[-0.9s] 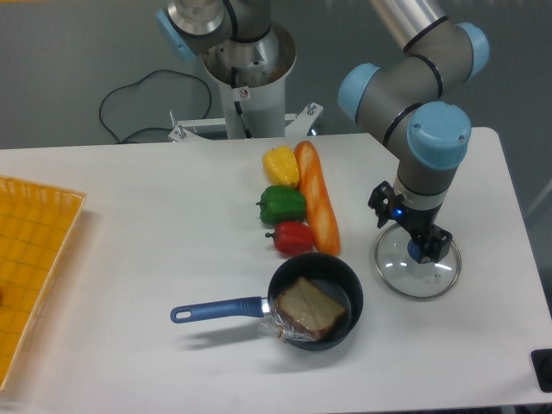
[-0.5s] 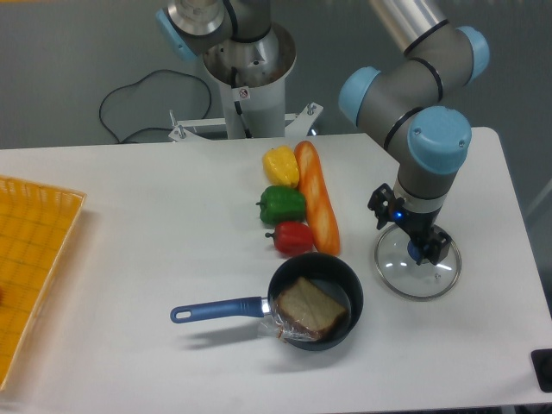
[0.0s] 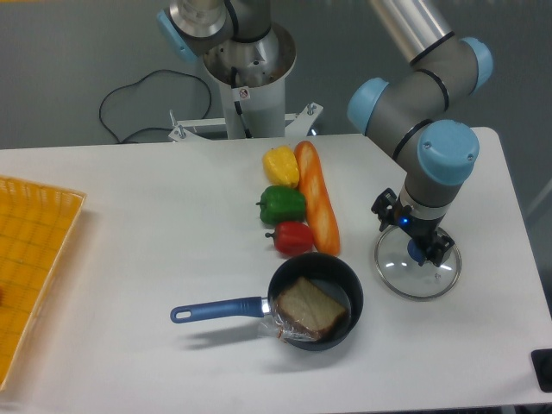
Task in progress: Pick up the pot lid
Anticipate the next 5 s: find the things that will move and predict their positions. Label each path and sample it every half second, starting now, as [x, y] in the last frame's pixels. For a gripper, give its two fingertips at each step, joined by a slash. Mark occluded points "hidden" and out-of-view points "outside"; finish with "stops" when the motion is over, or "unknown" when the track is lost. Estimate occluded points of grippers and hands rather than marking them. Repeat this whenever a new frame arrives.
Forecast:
gripper: [422, 261]/[386, 230] [430, 255]/[392, 225] [428, 250]/[388, 225] [447, 250]/[406, 227] [442, 251]/[402, 229] [439, 254]/[399, 231] [437, 256]/[401, 235] [432, 255]/[404, 239] [430, 254]/[405, 240] [429, 255]/[404, 240] [435, 258]/[398, 236]

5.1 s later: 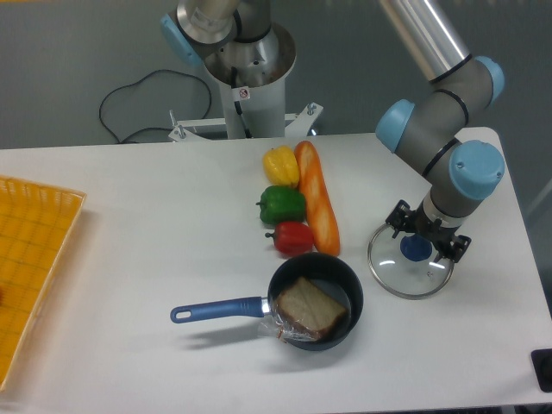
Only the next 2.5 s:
glass pot lid with blue knob: [411, 260] [411, 260] [411, 260] [412, 258] [413, 253] [417, 243]
gripper: [435, 258]/[398, 236] [434, 261]/[397, 239] [427, 259]/[401, 244] [426, 258]/[404, 245] [428, 253]/[405, 240] [430, 242]/[407, 227]

